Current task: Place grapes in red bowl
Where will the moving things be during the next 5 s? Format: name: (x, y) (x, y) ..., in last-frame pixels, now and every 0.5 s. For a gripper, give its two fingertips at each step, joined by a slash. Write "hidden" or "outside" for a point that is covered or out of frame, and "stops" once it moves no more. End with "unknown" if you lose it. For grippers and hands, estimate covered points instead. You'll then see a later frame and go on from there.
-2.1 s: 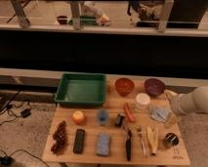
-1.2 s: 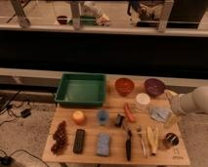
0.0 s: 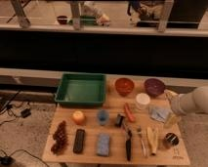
robot's right gripper: (165, 123)/(164, 92) (165, 123)/(164, 92) (165, 123)/(164, 92) (165, 123)/(164, 92) (158, 125)/(155, 94) (150, 128)/(144, 96) (133, 132)/(125, 100) (118, 137)/(108, 105) (107, 144)/(96, 111) (98, 148)/(88, 114) (94, 149)/(84, 115)

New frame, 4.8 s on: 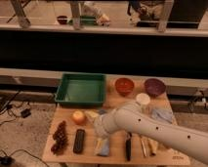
robot's right gripper: (93, 149)/(84, 115) (93, 149)/(84, 115) (88, 154)/(77, 120) (67, 160)/(53, 127) (61, 160)/(45, 130) (59, 157)/(44, 129) (61, 154)/(45, 127) (65, 153)/(49, 127) (65, 152)/(50, 126) (64, 152)/(50, 125) (60, 154)/(46, 129)

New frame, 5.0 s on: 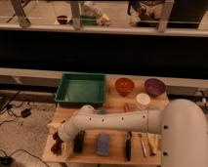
bunch of red grapes: (60, 138) (58, 135) (59, 133) (58, 133) (58, 133) (56, 131) (54, 130) (55, 127) (63, 121) (65, 118) (66, 115)
robot's right gripper: (60, 154)/(46, 129) (54, 150)/(47, 137) (53, 143)/(52, 141) (51, 142)/(51, 141) (51, 141)/(50, 139) (49, 139)/(48, 138) (47, 136)/(46, 135) (49, 132)/(48, 131) (60, 122)/(59, 120) (61, 121)/(60, 120) (61, 120)/(60, 118)

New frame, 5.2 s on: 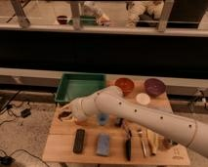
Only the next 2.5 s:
bunch of red grapes: (67, 113) (79, 103) (91, 96) (93, 93) (99, 87) (104, 82)
robot's right gripper: (62, 115)/(61, 114) (76, 104)/(76, 102) (85, 96)/(85, 95) (85, 96)/(85, 95) (90, 88)/(90, 86) (101, 79)/(101, 78)

